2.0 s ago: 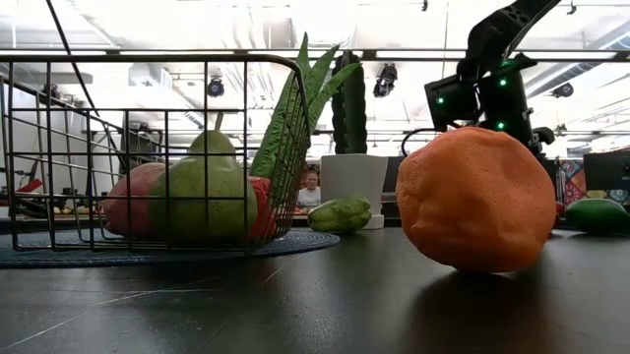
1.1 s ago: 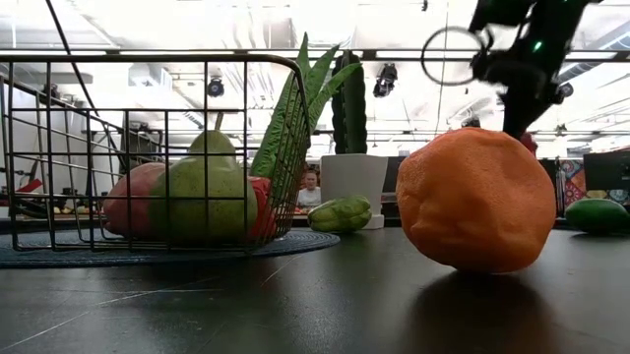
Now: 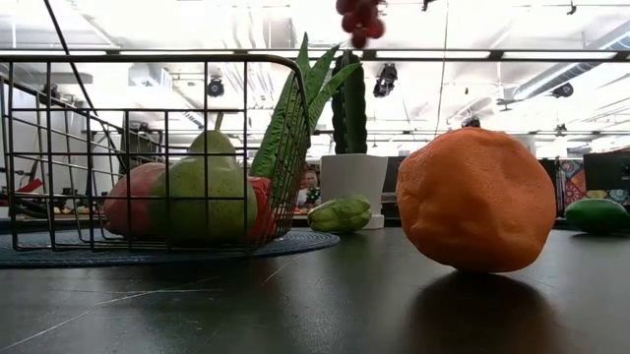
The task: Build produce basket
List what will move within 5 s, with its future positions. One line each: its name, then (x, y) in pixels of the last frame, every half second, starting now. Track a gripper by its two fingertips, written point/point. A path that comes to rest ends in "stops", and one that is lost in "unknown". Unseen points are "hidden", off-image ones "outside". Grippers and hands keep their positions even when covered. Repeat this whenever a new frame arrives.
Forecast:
red grape bunch: (361, 10) (313, 44) (285, 98) (282, 138) (281, 148) (255, 160) (250, 162) stops
right gripper: outside (321, 10)/(325, 15) (287, 61)/(293, 66) (277, 94)/(285, 99) (291, 88)/(305, 88) (376, 49)/(381, 53) (409, 30)/(412, 34) (416, 27)/(418, 31) (418, 29)/(419, 34) stops

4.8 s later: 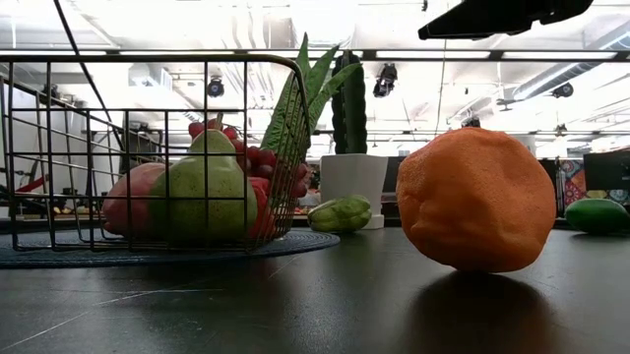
left gripper: outside outside outside outside (179, 130)/(197, 129) (172, 162)/(186, 160) (176, 144)/(194, 141) (223, 77)/(245, 57) outside outside outside
right gripper: (418, 31)/(420, 37) (418, 31)/(420, 37) (418, 31)/(420, 37) (419, 33)/(421, 38) (419, 34)/(421, 40) (420, 37)/(422, 42) (423, 30)/(429, 38) (452, 29)/(474, 56) (471, 36)/(505, 78) (456, 64)/(509, 104) (433, 106)/(512, 141)

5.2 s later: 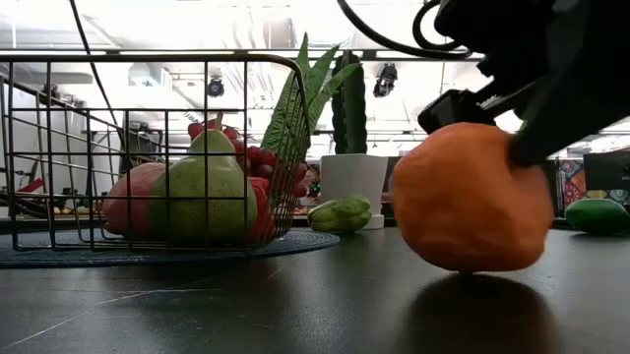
orange: (471, 198) (404, 115) (338, 33) hidden hidden hidden hidden hidden (224, 33) (154, 104) (136, 111)
left gripper: outside outside outside outside outside outside outside outside outside (159, 98)/(136, 108) (141, 104)/(116, 116)

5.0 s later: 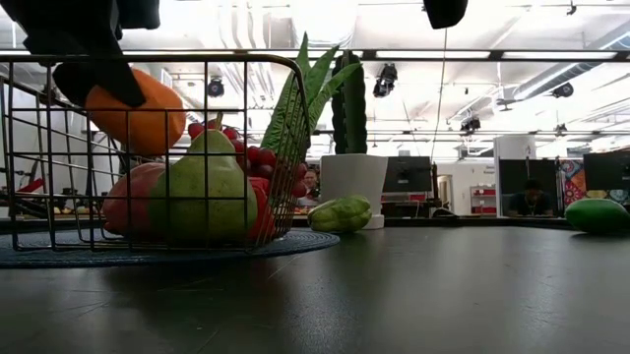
orange: (136, 111) (106, 198) (114, 198) (115, 199) (115, 199) (115, 199) (115, 199) (123, 199) stops
light green chayote: (341, 214) (341, 214) (341, 214) (341, 214) (341, 214) (341, 214) (341, 214) (339, 214) (345, 211) (371, 197) hidden
green pear: (204, 192) (219, 192) (219, 192) (219, 192) (219, 192) (219, 192) (219, 192) (228, 193) stops
left gripper: (141, 104)/(116, 116) (144, 131)/(120, 112) outside outside outside outside outside outside outside outside outside
right gripper: outside outside (379, 6)/(384, 12) outside (375, 76)/(381, 77) (372, 121)/(375, 128) (354, 175)/(363, 189) (345, 197)/(354, 212) (353, 198)/(362, 208) (380, 182)/(390, 191) outside

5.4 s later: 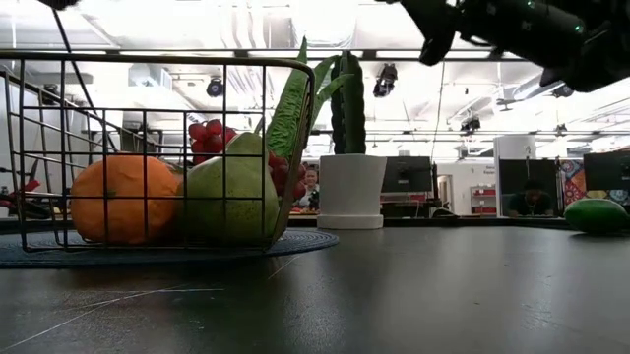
light green chayote: hidden (340, 0) (323, 0) (300, 3) (242, 9) (189, 33) (172, 81) (167, 112) (165, 132) (162, 153) (162, 153)
left gripper: outside outside outside outside outside (223, 13)/(195, 27) (218, 52)/(192, 63) (214, 84)/(192, 92) (217, 79)/(199, 88) (219, 65)/(202, 76) outside
right gripper: outside (339, 0)/(346, 1) (325, 0)/(333, 4) (339, 7)/(346, 11) (374, 21)/(378, 25) (399, 43)/(401, 47) (402, 53)/(405, 56) (404, 55)/(407, 59) (404, 57)/(407, 61) (416, 64)/(418, 85) (474, 109)/(482, 136)

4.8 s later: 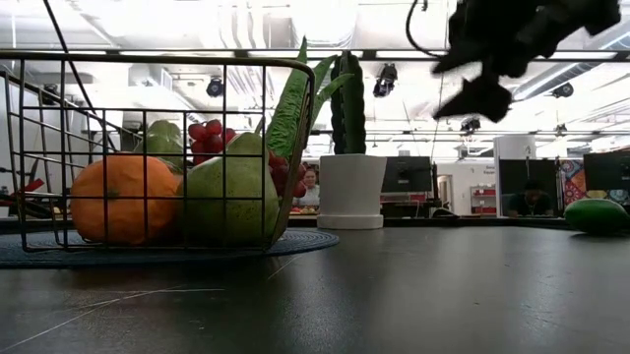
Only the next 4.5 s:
dark green avocado: (597, 216) (597, 216) (597, 216) (597, 216) (561, 193) (499, 153) (438, 114) (423, 8) (398, 16) (384, 10)
right gripper: (432, 71)/(433, 117) (537, 165)/(556, 163) (557, 187)/(574, 189) (577, 209)/(591, 216) (550, 192)/(563, 200) (491, 148)/(505, 155) (433, 104)/(446, 111) (415, 12)/(428, 10) (393, 22)/(404, 18) (381, 14)/(392, 12)

